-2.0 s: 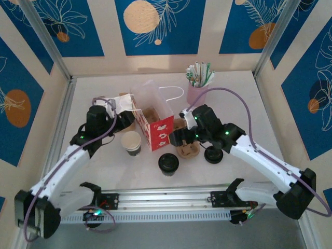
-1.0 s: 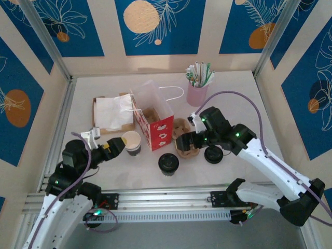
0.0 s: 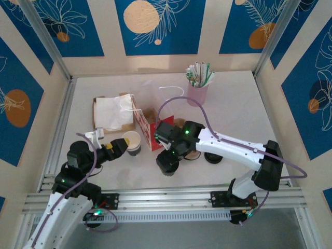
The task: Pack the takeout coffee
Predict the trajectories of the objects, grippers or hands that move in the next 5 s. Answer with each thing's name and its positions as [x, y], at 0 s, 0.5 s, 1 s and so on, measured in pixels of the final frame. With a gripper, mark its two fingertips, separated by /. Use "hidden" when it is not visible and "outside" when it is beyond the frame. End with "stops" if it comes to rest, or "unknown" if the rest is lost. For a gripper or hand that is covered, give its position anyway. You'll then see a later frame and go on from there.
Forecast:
black lidded coffee cup: [169, 164] [169, 164] [169, 164] [169, 164] [169, 164] [169, 164] [169, 164] [169, 164] [170, 164] [175, 161] [179, 159]
robot's left gripper: [118, 143]/[128, 140] [117, 143]/[128, 140] [117, 143]/[128, 140] [117, 143]/[128, 140] [117, 143]/[128, 140] [117, 143]/[128, 140] [117, 143]/[128, 140] [117, 143]/[128, 140] [114, 142]/[126, 137] [111, 115]/[120, 110] [125, 73]/[127, 71]
robot's right gripper: [164, 165]/[177, 154] [162, 167]/[176, 154] [161, 167]/[175, 154] [162, 166]/[174, 155] [161, 166]/[173, 155] [162, 167]/[174, 155] [163, 167]/[175, 156] [164, 167]/[175, 157] [165, 166]/[175, 157] [170, 160]/[182, 151] [177, 159]/[189, 151]

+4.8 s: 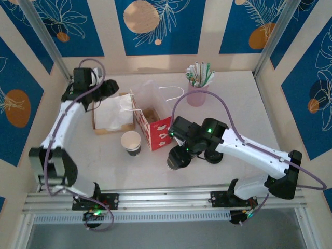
black lidded coffee cup: [178, 159] [181, 159] [190, 153] [200, 143] [207, 128] [198, 123] [181, 123] [170, 126] [171, 134] [171, 138] [172, 143]
red patterned paper bag: [153, 116] [153, 116] [154, 118] [157, 122] [163, 131] [166, 137] [167, 140] stops
brown pulp cup carrier: [154, 121] [154, 121] [154, 124] [157, 129] [163, 138] [166, 143] [167, 145] stops
robot's left gripper: [111, 91]/[117, 87] [135, 77]/[137, 76] [145, 94]/[146, 93] [148, 99]/[149, 99] [154, 108]/[156, 108] [157, 114]/[158, 113] [156, 115]/[158, 115] [155, 118]/[157, 118] stops
robot's right gripper: [175, 159]/[187, 151] [178, 159]/[190, 151] [185, 157]/[198, 150] [199, 145]/[214, 140] [210, 133]/[225, 127] [205, 126]/[220, 120] [185, 127]/[198, 119] [168, 127]/[181, 118] [167, 135]/[180, 125] [167, 141]/[179, 131] [166, 145]/[178, 135]

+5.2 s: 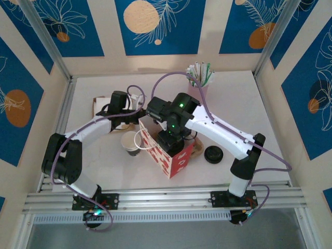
robot's left gripper: [154, 118]/[156, 117] [154, 118]/[156, 117] [154, 117]/[156, 117] [154, 119]/[156, 118] [153, 118]/[155, 118] [150, 117]/[155, 116] [127, 112]/[140, 110] [115, 124]/[129, 123] [117, 126]/[130, 125] [119, 127]/[130, 126] [121, 125]/[131, 125]
robot's right gripper: [168, 146]/[179, 137] [168, 147]/[179, 138] [169, 150]/[180, 141] [170, 153]/[181, 144] [172, 155]/[182, 146] [172, 154]/[182, 145] [170, 153]/[181, 144] [169, 151]/[180, 143] stops

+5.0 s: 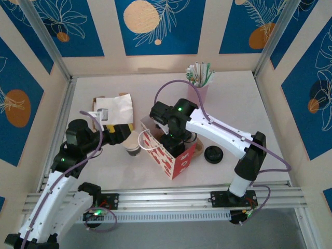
robot's left gripper: [121, 125]/[131, 125] [120, 125]/[132, 125] [121, 125]/[132, 125] [121, 125]/[132, 125] [121, 125]/[132, 125] [121, 125]/[132, 125] [121, 124]/[133, 124] [123, 121]/[134, 122] [132, 115]/[144, 120] [140, 115]/[151, 124] [140, 112]/[152, 122]

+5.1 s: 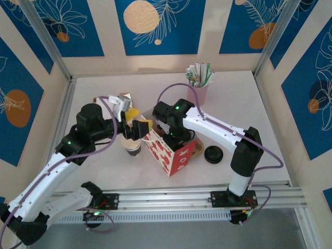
robot's left gripper: [140, 112]/[152, 122] [139, 108]/[151, 120] [141, 107]/[153, 121] [144, 107]/[154, 121] [145, 107]/[155, 121] [144, 107]/[155, 121] [144, 107]/[154, 121] [144, 106]/[154, 121] [131, 103]/[145, 117] [127, 110]/[142, 122] [130, 113]/[144, 124]

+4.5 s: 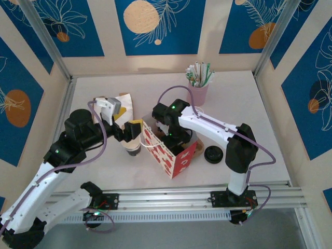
robot's left gripper: [127, 110]/[142, 121] [129, 113]/[144, 124] [133, 114]/[147, 125] [135, 113]/[149, 125] [141, 106]/[153, 120] [150, 110]/[160, 125] stops

